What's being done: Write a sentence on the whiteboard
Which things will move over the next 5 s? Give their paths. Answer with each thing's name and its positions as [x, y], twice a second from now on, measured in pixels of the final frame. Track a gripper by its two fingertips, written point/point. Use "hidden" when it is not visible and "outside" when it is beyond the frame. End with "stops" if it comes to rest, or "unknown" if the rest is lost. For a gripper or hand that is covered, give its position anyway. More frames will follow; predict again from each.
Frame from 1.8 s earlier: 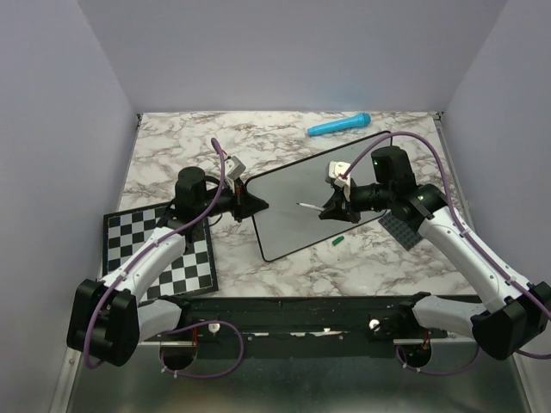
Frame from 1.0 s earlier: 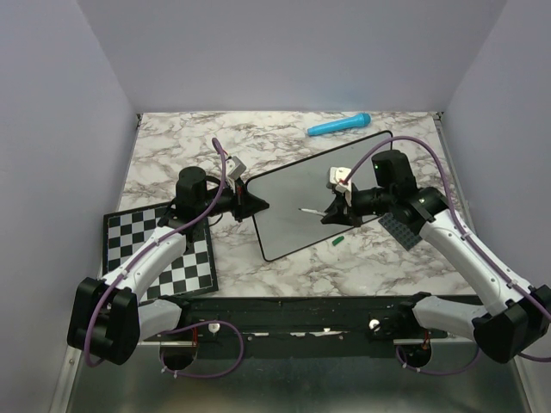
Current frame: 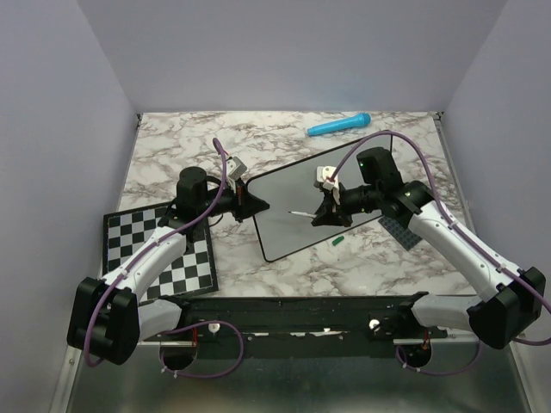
white marker pen: [311, 216] [308, 206] [304, 193] [297, 193] [295, 192] [295, 192] [300, 205] [298, 196] stops
robot's right gripper: [312, 220]/[312, 220] [310, 211]/[310, 210] [304, 199]/[304, 198] [297, 200]/[297, 199] [295, 198]/[296, 197] [296, 198]/[296, 197] [300, 210]/[300, 209] [299, 203]/[300, 202] [296, 198]/[297, 198] [296, 199]/[296, 198] [300, 193]/[301, 193]

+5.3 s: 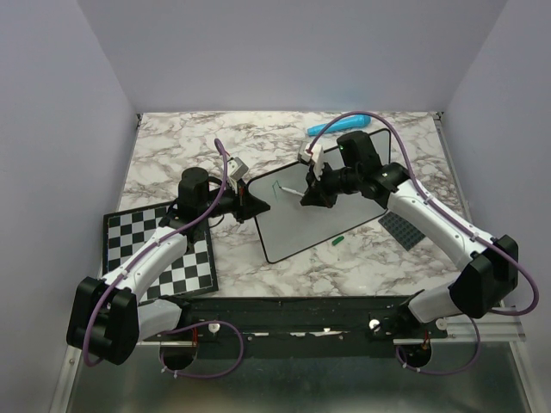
white marker pen: [301, 194] [300, 198] [300, 202] [306, 203] [306, 196] [306, 190] [308, 186] [308, 190] [310, 195] [317, 186] [319, 188]
robot's right gripper: [303, 199]/[303, 199] [301, 205]/[301, 204] [301, 205]/[301, 204] [309, 209]/[309, 209] [307, 199]/[308, 198] [310, 196]/[310, 195] [311, 191]/[311, 191] [306, 192]/[306, 192] [311, 202]/[312, 202] [317, 192]/[317, 192] [319, 194]/[320, 194]

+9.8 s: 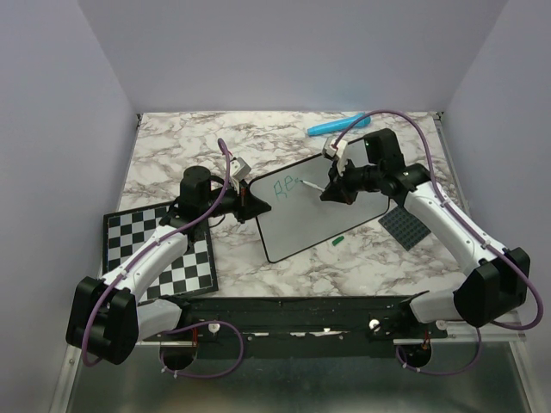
white marker pen: [321, 189] [322, 195] [324, 192] [325, 188] [326, 181] [327, 177] [328, 185] [330, 190] [335, 187] [339, 187] [341, 188]
robot's right gripper: [323, 195]/[323, 194] [321, 202]/[321, 201] [324, 198]/[324, 198] [325, 195]/[325, 194] [330, 189]/[331, 189] [325, 183]/[326, 183] [324, 197]/[324, 197] [331, 195]/[331, 195] [335, 193]/[335, 192] [341, 192]/[341, 191] [340, 194]/[340, 193]

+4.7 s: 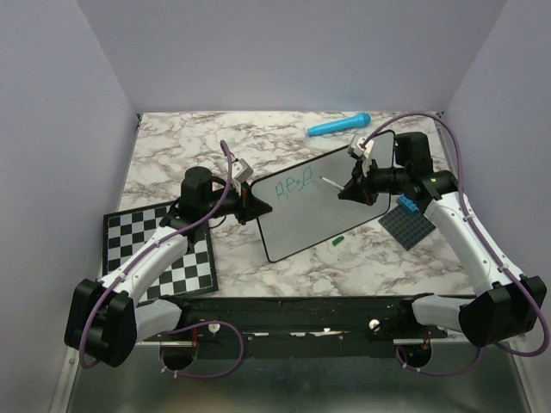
white marker pen: [340, 188] [342, 188] [346, 187] stops
robot's right gripper: [340, 193]/[341, 192] [340, 194]/[340, 193] [347, 191]/[348, 190] [349, 192]/[349, 192] [348, 192]/[348, 192] [347, 193]/[347, 192] [347, 193]/[347, 192] [348, 192]/[349, 191] [351, 191]/[352, 191] [350, 187]/[350, 187] [348, 188]/[348, 187]

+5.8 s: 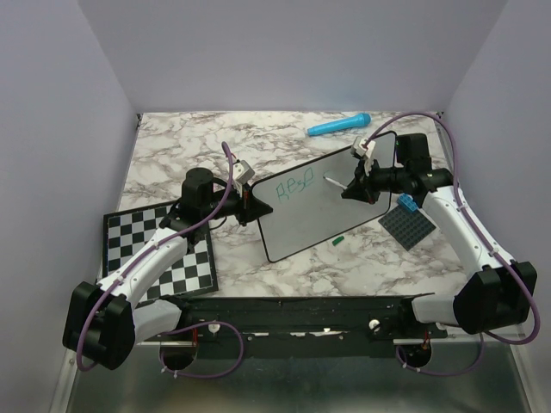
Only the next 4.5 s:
white marker pen: [343, 188] [345, 187] [348, 183] [350, 182] [352, 183] [354, 170] [353, 175] [352, 185] [354, 183] [356, 180]
robot's right gripper: [343, 193]/[344, 192] [345, 192]/[346, 192] [348, 187]/[349, 187] [349, 187]/[349, 186] [352, 190]/[352, 189] [354, 177]/[354, 176] [353, 180]/[353, 179] [353, 191]/[353, 190] [353, 184]/[354, 184] [357, 186]/[357, 185]

